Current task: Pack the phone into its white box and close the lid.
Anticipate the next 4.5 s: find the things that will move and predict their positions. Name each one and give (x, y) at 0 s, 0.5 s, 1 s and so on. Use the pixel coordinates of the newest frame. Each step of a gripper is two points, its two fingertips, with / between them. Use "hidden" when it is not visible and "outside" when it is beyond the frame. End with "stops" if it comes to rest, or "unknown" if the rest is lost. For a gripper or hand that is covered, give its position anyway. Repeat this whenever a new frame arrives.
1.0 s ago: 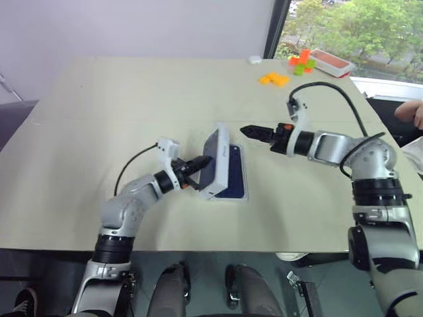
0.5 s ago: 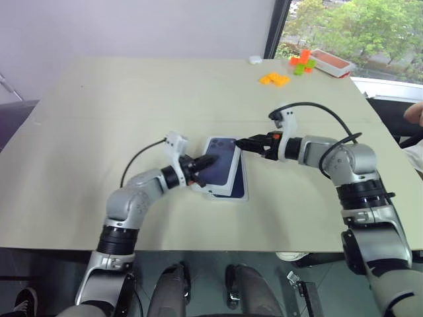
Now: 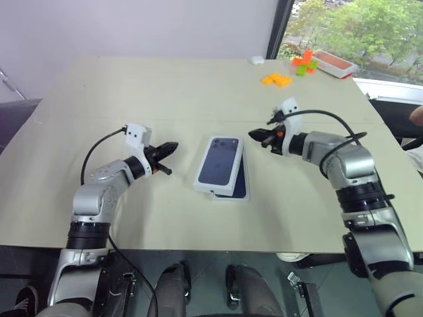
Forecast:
white box lid with blue phone picture: (219, 165) (218, 165) (222, 165) (229, 166) (232, 169) (231, 169) (233, 169) (232, 169) (229, 171) (230, 172)
left gripper: (178, 143)/(178, 145) (192, 153)/(191, 155) (204, 159)/(204, 160) (210, 162)/(210, 163) (212, 167)/(212, 168) (211, 171)/(211, 172) (202, 152)/(202, 153) (228, 139)/(228, 141) (223, 168)/(223, 169) (184, 142)/(193, 150)
right gripper: (249, 133)/(249, 134) (245, 149)/(245, 150) (243, 160)/(243, 161) (248, 164)/(248, 165) (250, 170)/(250, 172) (251, 178)/(251, 180) (257, 165)/(257, 166) (243, 149)/(243, 151) (238, 178)/(238, 179) (250, 146)/(243, 156)

